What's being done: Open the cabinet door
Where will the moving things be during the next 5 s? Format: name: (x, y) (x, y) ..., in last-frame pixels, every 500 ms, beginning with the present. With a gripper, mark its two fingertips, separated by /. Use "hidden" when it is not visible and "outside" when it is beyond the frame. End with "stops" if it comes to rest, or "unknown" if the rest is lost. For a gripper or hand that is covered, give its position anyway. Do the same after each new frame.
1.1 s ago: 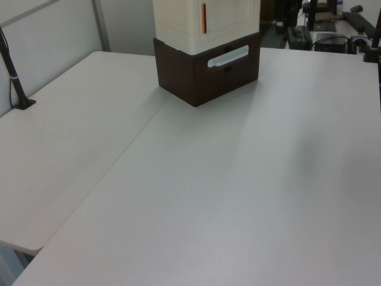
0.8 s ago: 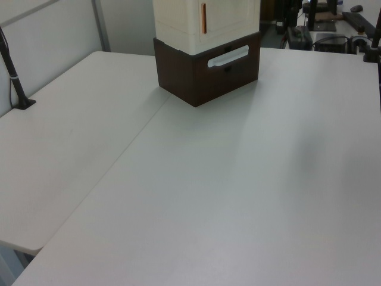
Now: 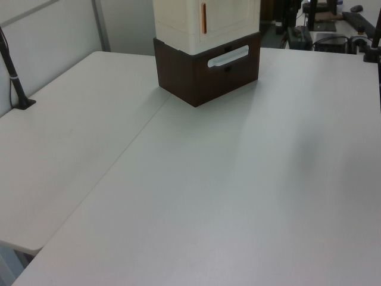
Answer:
cream cabinet door with orange handle: (225, 14) (225, 14) (225, 14) (225, 14) (225, 14) (225, 14) (225, 14) (225, 14) (228, 14) (238, 17) (251, 19)
gripper: (291, 28)/(280, 36) (288, 29)/(277, 37) (269, 30)/(257, 36) (235, 12)/(219, 16) (216, 15)/(198, 20) (212, 12)/(197, 17) (207, 13)/(200, 16) (204, 14)/(201, 15) (209, 17)/(206, 17) (225, 22)/(223, 23) (258, 51)/(248, 55)

